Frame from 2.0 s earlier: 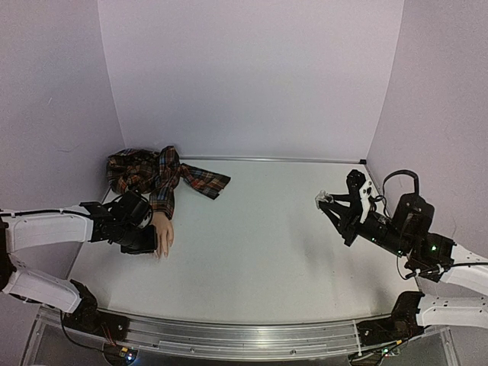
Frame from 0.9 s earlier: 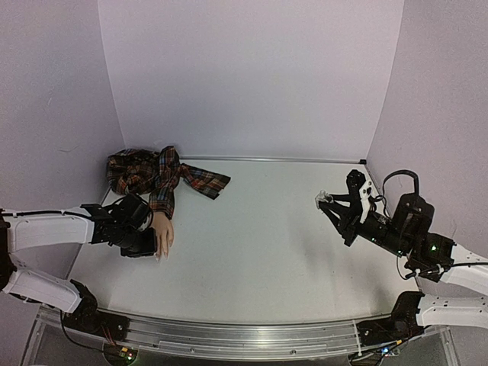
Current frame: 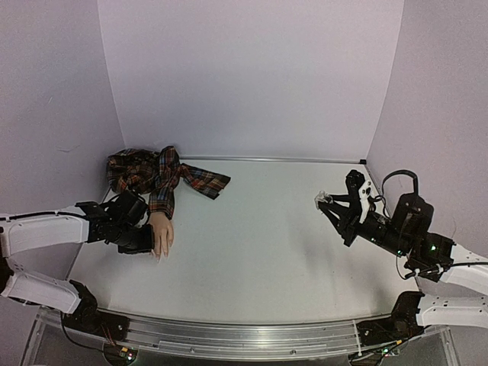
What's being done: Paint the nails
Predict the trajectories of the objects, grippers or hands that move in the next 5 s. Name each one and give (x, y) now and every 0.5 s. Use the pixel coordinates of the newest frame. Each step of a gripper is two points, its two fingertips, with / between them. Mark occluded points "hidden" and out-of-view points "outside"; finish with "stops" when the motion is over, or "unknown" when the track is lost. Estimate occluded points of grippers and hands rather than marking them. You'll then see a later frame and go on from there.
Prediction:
clear nail polish bottle: (323, 200) (323, 200) (323, 200) (320, 202) (298, 210) (243, 208) (235, 208) (229, 207) (228, 205) (226, 204) (222, 201)
white brush cap: (150, 249) (153, 250) (153, 252) (157, 249) (169, 207) (207, 190) (210, 187) stops
left gripper: (152, 249)/(152, 246) (155, 250)/(155, 246) (155, 252)/(155, 248) (159, 248)/(159, 244) (172, 206)/(172, 202) (209, 188)/(209, 185) (211, 185)/(211, 182) stops
right gripper: (319, 204)/(327, 196) (319, 204)/(327, 196) (319, 204)/(327, 196) (316, 206)/(324, 198) (294, 214)/(301, 205) (239, 213)/(246, 204) (231, 213)/(238, 203) (225, 212)/(232, 202) (224, 210)/(231, 200) (222, 208)/(229, 198) (218, 205)/(225, 196)

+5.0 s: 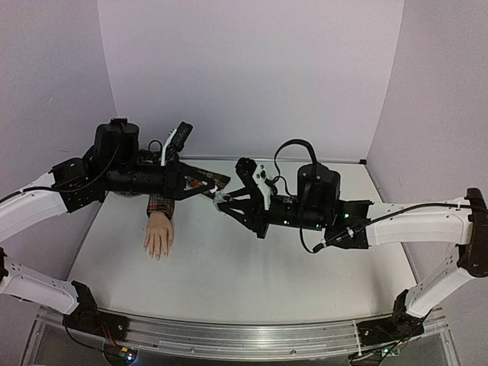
clear nail polish bottle: (222, 201) (218, 198) (222, 194) (222, 210) (236, 174) (236, 158) (234, 154) (233, 154) (233, 155) (233, 170) (243, 173)
white brush cap: (213, 188) (213, 188) (218, 184) (217, 194) (233, 158) (233, 143) (230, 140) (231, 140) (231, 141) (231, 152) (240, 155)
left gripper: (214, 185)/(214, 181) (216, 186)/(216, 182) (221, 183)/(221, 179) (219, 198)/(220, 193) (207, 167)/(209, 163) (221, 145)/(222, 146) (229, 134)/(230, 137) (233, 134)/(234, 137) (235, 137)/(236, 139) (233, 151)/(236, 148) (226, 151)/(231, 144)
right gripper: (218, 205)/(225, 196) (215, 202)/(221, 192) (218, 196)/(225, 188) (219, 213)/(224, 204) (232, 176)/(238, 169) (231, 159)/(239, 154) (228, 155)/(237, 151) (227, 155)/(236, 151) (229, 157)/(237, 151) (231, 171)/(237, 162) (241, 174)/(247, 166)

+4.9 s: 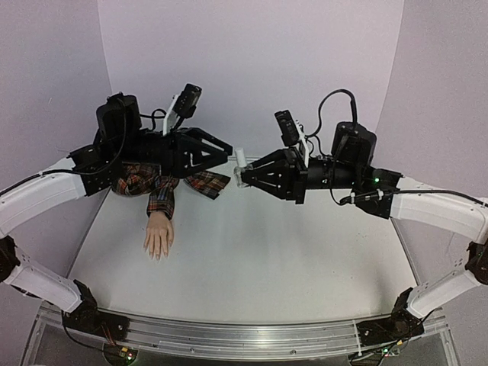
clear nail polish bottle: (243, 176) (243, 157) (235, 152) (234, 151) (235, 152) (226, 178) (236, 172) (234, 158) (230, 151) (228, 154) (222, 180)
white brush cap: (240, 157) (239, 142) (232, 138) (232, 138) (233, 139) (224, 156) (235, 154) (232, 144) (229, 137) (227, 139) (221, 161)
left gripper: (226, 158)/(232, 149) (225, 118)/(226, 122) (231, 128)/(232, 131) (235, 133)/(236, 137) (235, 136)/(236, 139) (226, 159)/(232, 153) (216, 145)/(218, 146) (225, 136)/(227, 140) (230, 132)/(232, 136) (230, 134)/(232, 136) (223, 160)/(232, 159)
right gripper: (242, 177)/(247, 169) (238, 158)/(246, 152) (231, 154)/(239, 148) (230, 153)/(238, 148) (230, 154)/(239, 148) (226, 178)/(232, 168) (233, 174)/(239, 165) (229, 160)/(237, 154) (225, 153)/(233, 148) (223, 155)/(231, 150) (220, 181)/(228, 171)

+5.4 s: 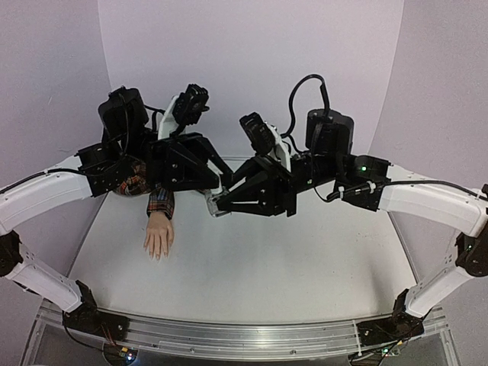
clear nail polish bottle: (217, 203) (235, 165) (230, 158) (227, 153) (228, 153) (214, 190) (224, 177) (232, 166) (230, 162) (230, 160) (221, 173)
white brush cap: (215, 179) (233, 149) (230, 143) (227, 140) (226, 138) (212, 165) (223, 158) (232, 152) (232, 148) (231, 146) (221, 153)
left gripper: (217, 182)/(232, 178) (212, 116)/(213, 120) (223, 125)/(224, 129) (230, 133)/(231, 136) (229, 135)/(230, 138) (213, 167)/(222, 161) (224, 153)/(229, 152) (234, 142)/(235, 145) (236, 143)/(237, 146) (234, 142)/(235, 145) (224, 152)/(228, 149)
right gripper: (217, 204)/(226, 189) (230, 166)/(237, 160) (226, 160)/(233, 154) (222, 155)/(230, 149) (224, 154)/(232, 148) (212, 190)/(220, 177) (221, 178)/(229, 169) (227, 167)/(235, 161) (224, 164)/(233, 158) (224, 161)/(233, 155) (218, 174)/(226, 164)

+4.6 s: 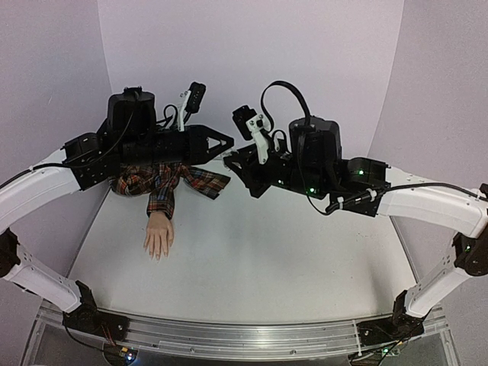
clear nail polish bottle: (230, 159) (218, 178) (224, 193) (238, 186) (236, 180) (235, 184) (232, 189) (227, 196) (222, 202) (228, 190) (230, 187)
white brush cap: (230, 145) (217, 156) (224, 173) (235, 170) (234, 167) (231, 172) (229, 176) (227, 180) (225, 184) (230, 174) (232, 173)
left gripper: (233, 140)/(233, 143) (221, 156)/(226, 151) (217, 162)/(221, 153) (231, 167)/(233, 161) (238, 166)/(238, 164) (234, 171)/(235, 169) (232, 175)/(233, 172) (231, 179)/(233, 175) (230, 183)/(233, 177) (230, 172)/(231, 167) (235, 173)/(236, 170)
right gripper: (224, 160)/(233, 154) (216, 179)/(224, 168) (222, 194)/(229, 184) (234, 187)/(241, 179) (232, 182)/(239, 175) (230, 186)/(238, 179) (228, 191)/(236, 183) (224, 198)/(232, 188) (220, 204)/(228, 192) (224, 193)/(232, 184) (226, 189)/(234, 181)

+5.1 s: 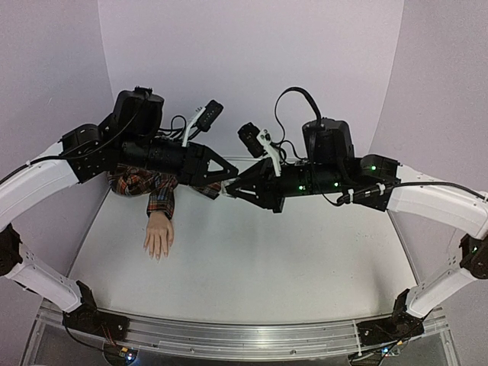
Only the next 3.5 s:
clear nail polish bottle: (230, 188) (228, 189) (217, 211) (218, 231) stops
white brush cap: (233, 174) (230, 175) (216, 200) (217, 222) stops
left gripper: (236, 174)/(237, 171) (233, 175)/(233, 172) (218, 202)/(219, 199) (221, 222)/(219, 219) (221, 226)/(217, 222) (215, 222)/(209, 217) (175, 192)/(174, 179) (134, 182)/(130, 169)
right gripper: (226, 189)/(234, 181) (224, 191)/(232, 183) (267, 212)/(292, 233) (309, 195)/(327, 223) (314, 196)/(330, 224) (324, 197)/(336, 217) (358, 213)/(359, 195) (364, 222)/(361, 201)

